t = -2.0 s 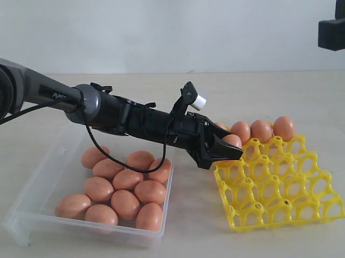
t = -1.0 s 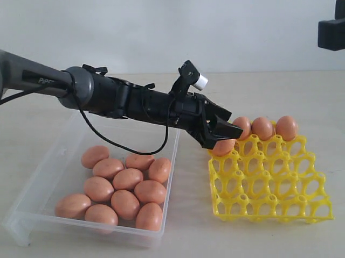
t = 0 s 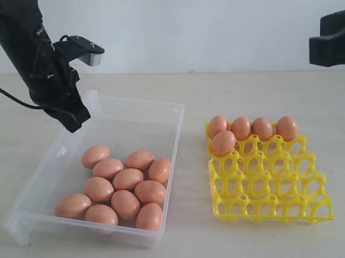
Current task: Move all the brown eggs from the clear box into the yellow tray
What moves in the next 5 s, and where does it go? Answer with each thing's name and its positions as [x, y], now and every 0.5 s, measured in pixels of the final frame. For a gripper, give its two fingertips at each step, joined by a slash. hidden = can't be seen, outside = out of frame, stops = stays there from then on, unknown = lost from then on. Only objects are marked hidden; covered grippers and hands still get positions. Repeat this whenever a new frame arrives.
brown egg: [140, 161] [140, 161] [140, 161] [140, 161] [140, 161] [140, 161] hidden hidden hidden hidden [267, 62]
robot's left gripper: [74, 126]/[75, 128] [92, 133]/[108, 145] [101, 123]/[105, 127] [81, 97]/[84, 98] [73, 110]/[76, 112] [65, 110]/[68, 112] [65, 110]/[68, 112] [65, 111]/[68, 113] [65, 110]/[68, 112] [73, 109]/[76, 111] [84, 105]/[87, 107]
robot's right gripper: [326, 27]/[326, 27] [322, 36]/[322, 36] [273, 74]/[273, 74] [198, 116]/[198, 116] [150, 123]/[150, 123] [141, 160]/[141, 149] [130, 171]/[129, 143] [136, 179]/[135, 152] [119, 129]/[127, 110] [148, 43]/[170, 29] [244, 63]/[269, 59]

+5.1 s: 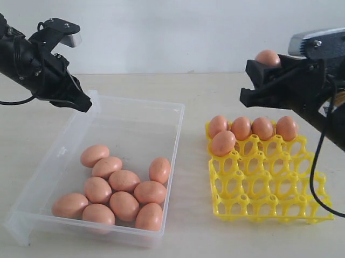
brown egg: [267, 62] [256, 95] [245, 127] [245, 127] [244, 129] [244, 131] [245, 142] stops
robot's left gripper: [84, 105]/[87, 107] [84, 105]/[87, 107] [84, 104]/[87, 106] [85, 104]/[88, 106] [86, 104]/[88, 106] [86, 103]/[88, 105] [86, 103]/[88, 105] [86, 103]/[88, 105] [86, 105]/[88, 107] [74, 119]/[76, 121] [69, 115]/[72, 117]
robot's right gripper: [253, 66]/[276, 62] [244, 117]/[262, 112] [236, 128]/[252, 122] [236, 128]/[252, 121] [230, 131]/[245, 123] [234, 133]/[249, 126] [233, 136]/[252, 128] [214, 86]/[235, 74] [124, 74]/[150, 62] [213, 56]/[214, 56] [160, 117]/[160, 117]

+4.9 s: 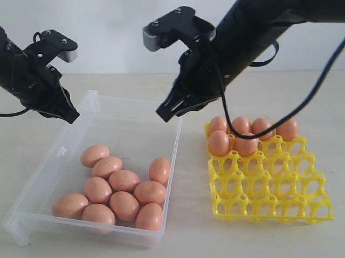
brown egg: [160, 170] [160, 170] [166, 175] [172, 180] [175, 184] [177, 176] [158, 114] [198, 103] [239, 93] [266, 114] [273, 130]
brown egg: [125, 181] [125, 181] [130, 183] [135, 186] [138, 187] stops
brown egg: [95, 156] [95, 156] [102, 156] [110, 156] [114, 156] stops
brown egg: [107, 168] [107, 168] [114, 169] [120, 170] [123, 171] stops
brown egg: [98, 190] [98, 190] [103, 192] [108, 193] [111, 194] stops
brown egg: [150, 192] [150, 192] [156, 196] [162, 200] [163, 204] stops
brown egg: [124, 206] [124, 206] [130, 209] [135, 211] [137, 214] stops
brown egg: [70, 206] [70, 206] [75, 207] [81, 207] [83, 207] stops
brown egg: [98, 217] [98, 217] [104, 219] [109, 221] [110, 223] stops
brown egg: [149, 219] [149, 219] [154, 223] [159, 228] [160, 232] stops
clear plastic box: [107, 172] [107, 172] [113, 174] [120, 175] [123, 177] stops
robot's left gripper: [70, 115]/[72, 117] [69, 115]/[72, 117] [69, 115]/[72, 117] [70, 115]/[73, 117] [70, 115]/[73, 117] [70, 115]/[73, 117] [70, 114]/[73, 116] [70, 112]/[73, 114] [71, 110]/[73, 112] stops
robot's right gripper: [171, 111]/[171, 111] [141, 158]/[163, 143] [144, 168]/[172, 158] [151, 183]/[179, 173] [160, 186]/[177, 177] [160, 175]/[176, 165] [144, 111]/[161, 102] [155, 97]/[173, 89] [231, 86]/[250, 83] [268, 113]/[289, 110] [264, 129]/[284, 126]

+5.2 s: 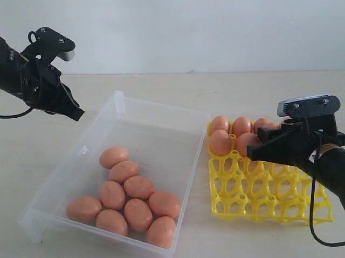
brown egg: [271, 134] [271, 138] [270, 141] [270, 145] stops
brown egg: [140, 188] [140, 188] [140, 188] [140, 188] [140, 188] [140, 188] hidden hidden hidden [193, 100] [278, 101]
brown egg: [114, 157] [114, 157] [114, 157] [114, 157] [114, 157] [114, 157] [114, 157] [114, 157] [113, 155] [111, 156] [108, 170]
brown egg: [124, 172] [124, 172] [124, 172] [124, 172] [124, 172] [124, 172] [124, 172] [119, 172] [118, 171] [128, 175] [138, 183]
robot's right gripper: [264, 133]/[283, 130] [264, 135]/[283, 132] [263, 141]/[283, 137] [264, 122]/[296, 119] [200, 115]/[230, 100] [151, 157]/[171, 131] [130, 199]/[142, 168] [130, 201]/[139, 171] [129, 177]/[139, 158] [174, 94]/[195, 81] [296, 101]/[321, 99]

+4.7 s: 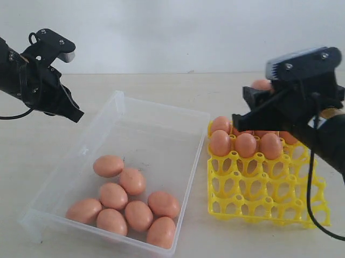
brown egg: [263, 90] [291, 110] [296, 130] [296, 132] [295, 131] [295, 132] [295, 140] [295, 149] stops
brown egg: [108, 166] [108, 173] stops
brown egg: [133, 181] [143, 185] [147, 186] stops
robot's left gripper: [71, 109]/[74, 111] [71, 110]/[74, 112] [71, 111]/[73, 113] [71, 111]/[73, 113] [71, 111]/[73, 113] [71, 111]/[73, 113] [71, 111]/[73, 113] [71, 111]/[73, 113] [70, 113]/[73, 115] [75, 130]/[78, 132] [95, 151]/[96, 153]
robot's right gripper: [254, 94]/[278, 88] [289, 112]/[314, 110] [286, 137]/[308, 136] [287, 130]/[310, 130] [284, 128]/[307, 128] [288, 132]/[311, 132] [286, 134]/[311, 134] [288, 114]/[314, 115] [167, 86]/[191, 75] [174, 88]/[180, 84] [180, 95]/[186, 91]

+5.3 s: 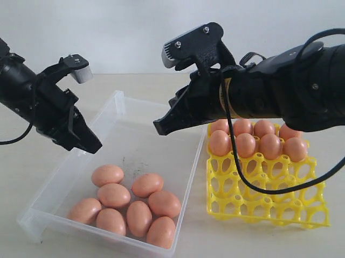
brown egg: [107, 176] [107, 176] [107, 176] [107, 176] [107, 176] [107, 176] [108, 175] [108, 173] hidden [217, 106] [227, 136]
brown egg: [114, 196] [114, 196] [114, 196] [114, 196] [114, 196] [114, 196] [115, 197] [116, 195] [118, 192] stops
robot's left gripper: [96, 146]/[97, 148] [102, 139]/[105, 141] [104, 142]/[106, 144] [80, 144]/[81, 145] [80, 128]/[80, 130] [100, 133]/[108, 155] [103, 157]/[111, 182] [111, 167]/[118, 184] [131, 116]/[143, 131] [223, 111]/[231, 126] [236, 134]/[241, 148]
robot's right gripper: [172, 104]/[178, 100] [160, 112]/[165, 109] [160, 112]/[165, 109] [164, 109]/[169, 106] [176, 101]/[182, 98] [181, 98]/[187, 95] [257, 43]/[257, 43] [286, 43]/[286, 43] [300, 51]/[300, 51] [336, 18]/[336, 18] [335, 16]/[336, 16]

